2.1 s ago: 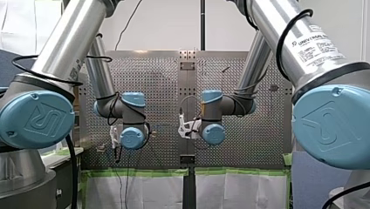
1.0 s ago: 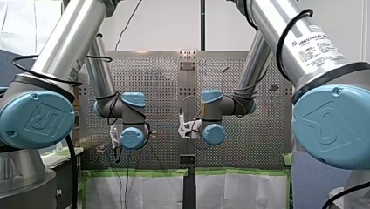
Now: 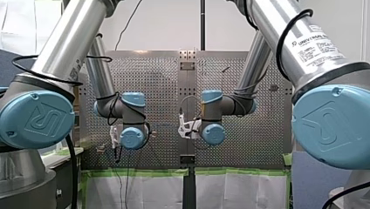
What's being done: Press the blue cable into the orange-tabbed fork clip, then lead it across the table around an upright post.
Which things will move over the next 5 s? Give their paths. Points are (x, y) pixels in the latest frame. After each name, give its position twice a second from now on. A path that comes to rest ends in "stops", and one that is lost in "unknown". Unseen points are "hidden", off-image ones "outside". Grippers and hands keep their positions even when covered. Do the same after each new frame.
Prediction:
robot's right gripper: (198, 123) (198, 123) (198, 123) (198, 123) (198, 123) (198, 123) (198, 123) (199, 123) (198, 124) (191, 144) (194, 143)

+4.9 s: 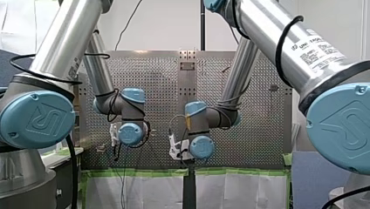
robot's left gripper: (146, 128) (146, 122) (139, 133) (131, 146) (136, 146) (136, 145) (129, 145) (132, 144) (133, 145) (135, 142) (133, 140)
robot's right gripper: (193, 146) (197, 146) (202, 150) (209, 143) (207, 143) (211, 146) (210, 148) (211, 148) (211, 150) (212, 151) (215, 147)

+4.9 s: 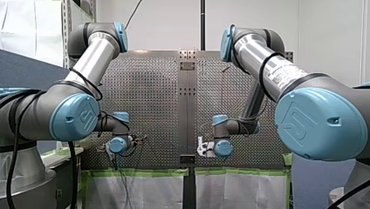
robot's left gripper: (134, 140) (129, 140) (130, 145) (129, 150) (135, 145) (138, 143) (139, 142) (141, 142) (149, 140) (152, 140) (154, 139)

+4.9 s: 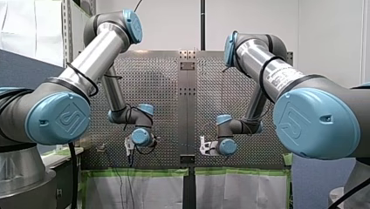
blue cable: (134, 165) (134, 165) (134, 166) (134, 166) (135, 165) (138, 159) (140, 152) (142, 145) (145, 141) (147, 136) (150, 133)
robot's left gripper: (153, 141) (155, 142) (158, 143) (158, 143) (158, 142) (162, 126) (165, 120) (168, 113) (174, 107) (177, 101) (178, 92)
robot's right gripper: (215, 148) (215, 148) (216, 149) (216, 150) (216, 150) (214, 137) (212, 117) (210, 102) (210, 87) (208, 80) (208, 70)

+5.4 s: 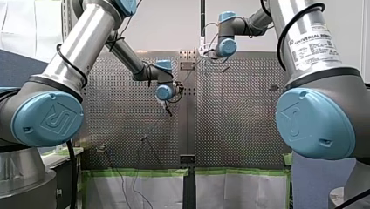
blue cable: (151, 130) (153, 128) (155, 126) (157, 125) (159, 124) (160, 124) (162, 123) stops
robot's left gripper: (180, 86) (182, 83) (187, 77) (194, 73) (202, 74) (201, 75) (199, 86) (196, 89) (198, 91) (198, 87) (198, 87)
robot's right gripper: (214, 53) (222, 42) (230, 45) (237, 48) (245, 51) (250, 54) (254, 66) (254, 81) (256, 90) (258, 95) (258, 98)

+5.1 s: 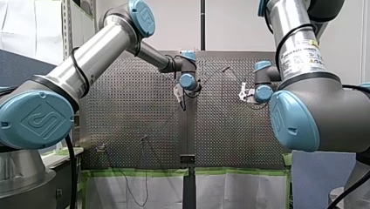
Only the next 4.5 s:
blue cable: (165, 123) (165, 123) (166, 124) (179, 127) (188, 129) (191, 128) (195, 127) (199, 126) stops
robot's right gripper: (258, 99) (257, 102) (257, 108) (258, 109) (258, 109) (259, 113) (270, 132) (273, 145) (274, 156) (276, 160)

